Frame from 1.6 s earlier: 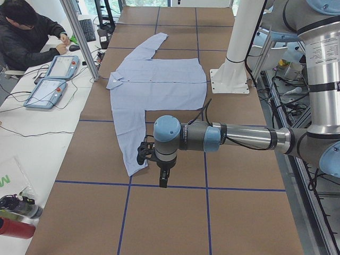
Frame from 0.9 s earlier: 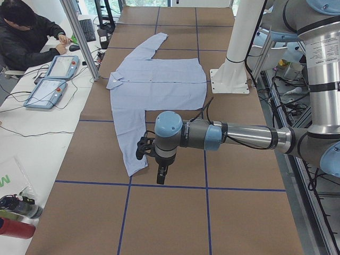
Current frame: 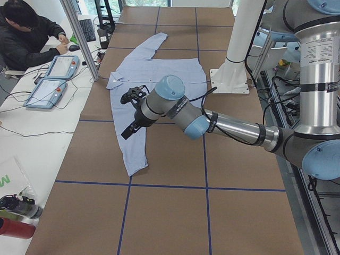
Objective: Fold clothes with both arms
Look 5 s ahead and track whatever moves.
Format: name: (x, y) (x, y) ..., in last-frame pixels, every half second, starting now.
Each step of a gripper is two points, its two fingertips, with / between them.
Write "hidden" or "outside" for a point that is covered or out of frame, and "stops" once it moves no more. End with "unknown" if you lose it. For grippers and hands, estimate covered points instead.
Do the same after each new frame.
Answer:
robot's right gripper: outside (162, 5)/outside (160, 20)/(162, 17) (162, 30)/(164, 27) (163, 35)/(166, 32) (164, 36)/(166, 33) (165, 37)/(167, 35) (165, 36)/(165, 36) (155, 31)/(155, 31) (142, 34)/(142, 34) (139, 53)/(139, 52)

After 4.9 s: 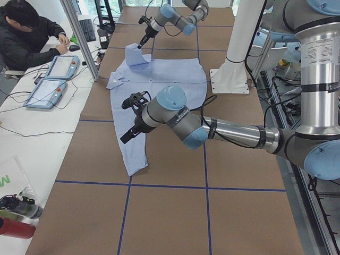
robot's left gripper: (124, 141)/(138, 130) (124, 141)/(138, 130) (124, 141)/(138, 130) (123, 142)/(138, 131) (124, 140)/(139, 130) (129, 151)/(142, 139) (133, 162)/(143, 148) (141, 164)/(147, 149) (143, 159)/(148, 145) (137, 147)/(146, 135) (140, 164)/(149, 152)
robot's right gripper: (139, 48)/(139, 48) (141, 65)/(141, 65) (141, 75)/(141, 75) (139, 79)/(142, 75) (136, 73)/(141, 65) (136, 50)/(139, 43) (146, 26)/(147, 21) (154, 16)/(154, 11) stops

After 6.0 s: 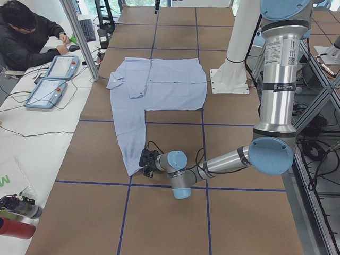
light blue long-sleeved shirt: (150, 96) (150, 96) (151, 94) (152, 92) (154, 89) (155, 87) (157, 86) stops
robot's left gripper: (143, 170)/(146, 160) (142, 168)/(144, 161) (140, 159)/(141, 159) (133, 137)/(133, 136) (129, 93)/(129, 93) (146, 68)/(146, 68) (151, 62)/(151, 62) (155, 64)/(155, 64) (160, 63)/(161, 59) (162, 63)/(166, 54) (165, 68)/(171, 59)
robot's right gripper: (156, 15)/(155, 10) (156, 15)/(155, 10) (156, 15)/(156, 10) (156, 15)/(156, 10) (156, 15)/(156, 10) (156, 15)/(156, 10) (156, 15)/(156, 10) (156, 15)/(156, 10) (157, 15)/(157, 10) (156, 16)/(157, 12) (161, 24)/(163, 20)

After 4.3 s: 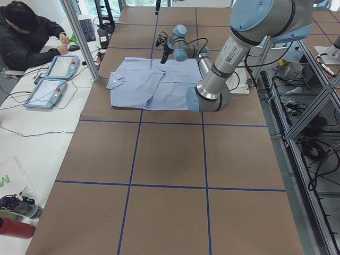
robot's left gripper: (161, 63)/(164, 55) (164, 64)/(170, 56) (167, 77)/(173, 68) (174, 96)/(178, 85) (192, 108)/(192, 97) (200, 110)/(199, 101) (201, 109)/(200, 104) (201, 110)/(200, 105) (200, 110)/(200, 105) (200, 111)/(200, 106) (200, 108)/(200, 107)
robot's right gripper: (156, 15)/(157, 11) (158, 20)/(159, 16) (171, 32)/(173, 28) (181, 36)/(183, 33) stops

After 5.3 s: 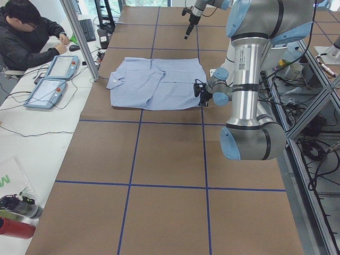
robot's left gripper: (199, 105)/(199, 105) (199, 102)/(199, 102) (199, 101)/(199, 101) (198, 101)/(198, 100) (198, 100)/(198, 100) (198, 100)/(198, 100) (198, 100)/(198, 100) (198, 100)/(198, 100) (198, 100)/(198, 100) (198, 96)/(198, 96) (204, 76)/(204, 76)
robot's right gripper: (185, 40)/(188, 36) (192, 45)/(195, 42) (194, 50)/(197, 48) (194, 57)/(196, 55) (195, 58)/(196, 57) (196, 59)/(197, 58) (197, 61)/(198, 59) (197, 62)/(198, 60) (197, 61)/(198, 60) (197, 59)/(197, 59) (199, 42)/(199, 42)

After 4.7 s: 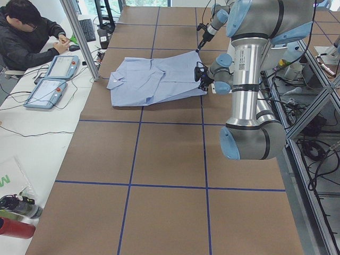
robot's left gripper: (199, 88)/(199, 88) (208, 64)/(208, 64) (192, 68)/(192, 68) (173, 74)/(173, 74) (159, 77)/(159, 77) (150, 89)/(150, 89) (146, 94)/(146, 94) (141, 94)/(141, 94) (139, 95)/(139, 94) (141, 94)/(145, 89) (151, 97)/(156, 87)
robot's right gripper: (196, 52)/(197, 52) (201, 35)/(201, 35) (194, 29)/(194, 29) (178, 27)/(178, 27) (159, 39)/(159, 39) (151, 46)/(151, 46) (147, 49)/(147, 49) (146, 48)/(146, 48) (145, 49)/(145, 49) (143, 50)/(146, 46) (146, 45)/(150, 40)

